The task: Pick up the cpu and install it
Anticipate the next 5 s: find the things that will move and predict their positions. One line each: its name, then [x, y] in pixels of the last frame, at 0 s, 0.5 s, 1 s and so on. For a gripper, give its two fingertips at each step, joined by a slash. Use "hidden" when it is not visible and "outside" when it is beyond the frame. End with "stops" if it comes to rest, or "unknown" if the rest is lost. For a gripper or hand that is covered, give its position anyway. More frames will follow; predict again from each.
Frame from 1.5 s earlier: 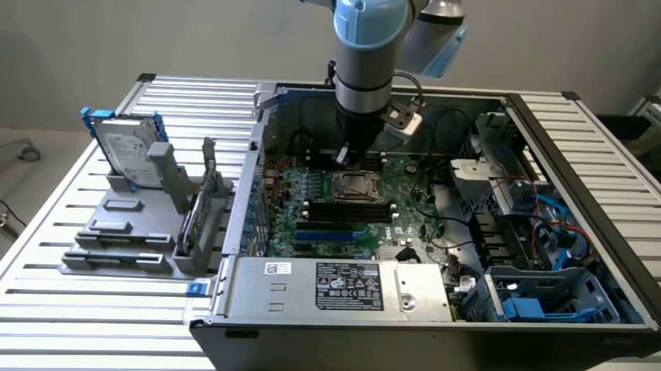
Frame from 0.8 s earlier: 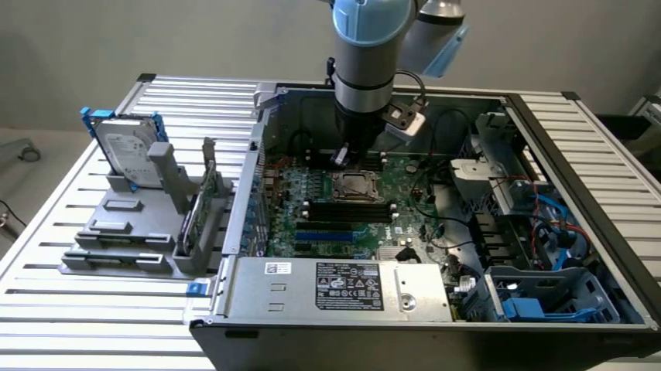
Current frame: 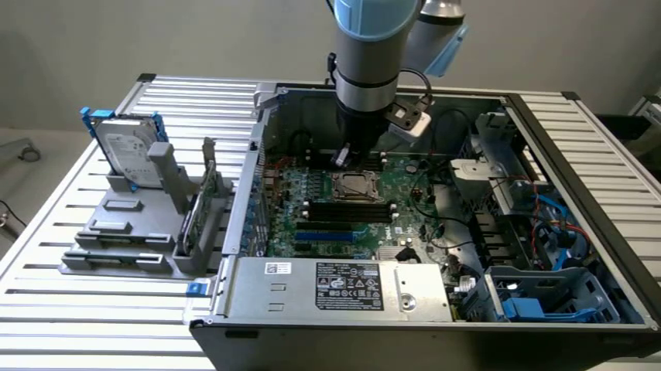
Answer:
gripper: [358, 170]/[358, 170] [358, 174]/[358, 174] [356, 178]/[356, 178] [353, 181]/[354, 180] [350, 182]/[350, 182] [346, 182]/[346, 182] [343, 183]/[344, 183] [342, 183]/[342, 183] [340, 184]/[340, 184] stops

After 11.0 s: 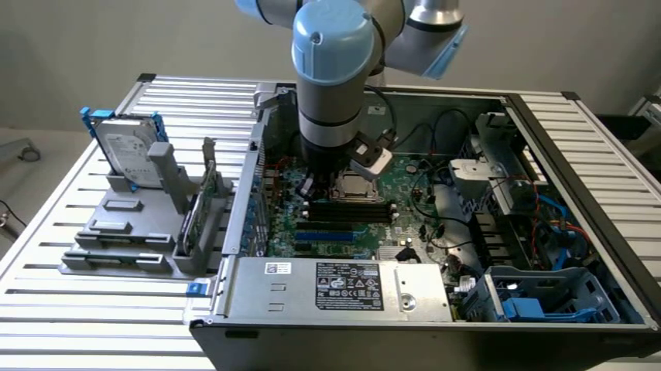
gripper: [327, 196]/[327, 196] [327, 197]/[327, 196] [327, 197]/[327, 197] [326, 197]/[327, 197] [326, 198]/[326, 198] [326, 198]/[326, 197] [326, 192]/[326, 192] [326, 183]/[326, 182] [326, 170]/[326, 170] [325, 163]/[325, 163] [324, 161]/[324, 161]

